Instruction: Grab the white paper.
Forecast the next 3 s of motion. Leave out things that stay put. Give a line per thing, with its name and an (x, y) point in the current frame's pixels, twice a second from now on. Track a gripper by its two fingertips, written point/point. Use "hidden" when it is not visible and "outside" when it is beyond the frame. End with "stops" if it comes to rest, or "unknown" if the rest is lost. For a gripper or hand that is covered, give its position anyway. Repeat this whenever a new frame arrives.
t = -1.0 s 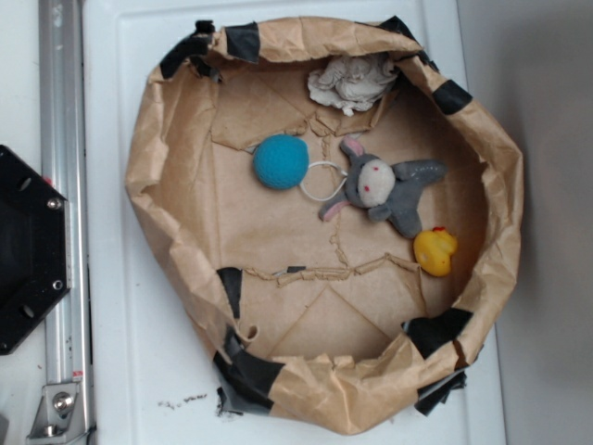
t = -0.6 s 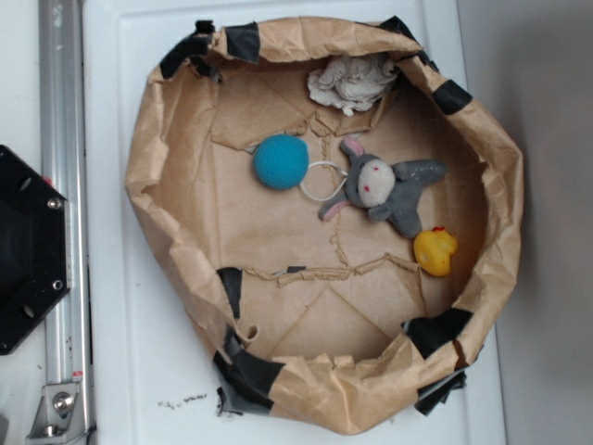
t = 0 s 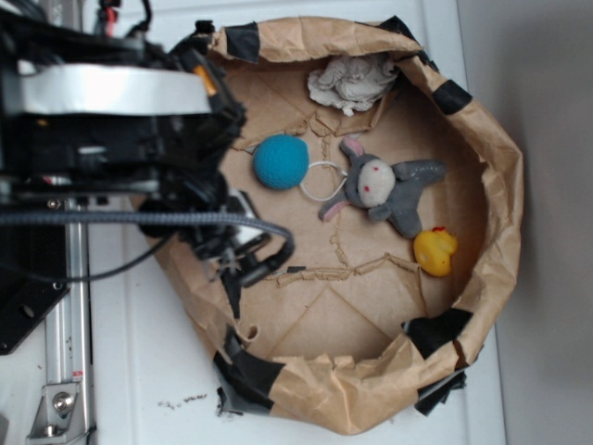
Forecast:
crumpled white paper: (352, 83) (352, 83) hidden hidden hidden hidden (324, 197)
blue ball: (281, 161) (281, 161) (281, 161) (282, 161) (283, 161) (265, 171) (212, 200)
gray plush donkey: (385, 189) (385, 189) (385, 189) (390, 187) (384, 197) (369, 224) (345, 252)
yellow rubber duck: (435, 251) (434, 251) (432, 252) (435, 251) (433, 248) (425, 235) (415, 210)
robot's right gripper: (185, 113)/(236, 209) (256, 120)/(327, 178) (302, 83)/(370, 133) (333, 72)/(395, 120) (356, 76)/(405, 122) (335, 119)/(363, 162) (280, 224)/(288, 291)

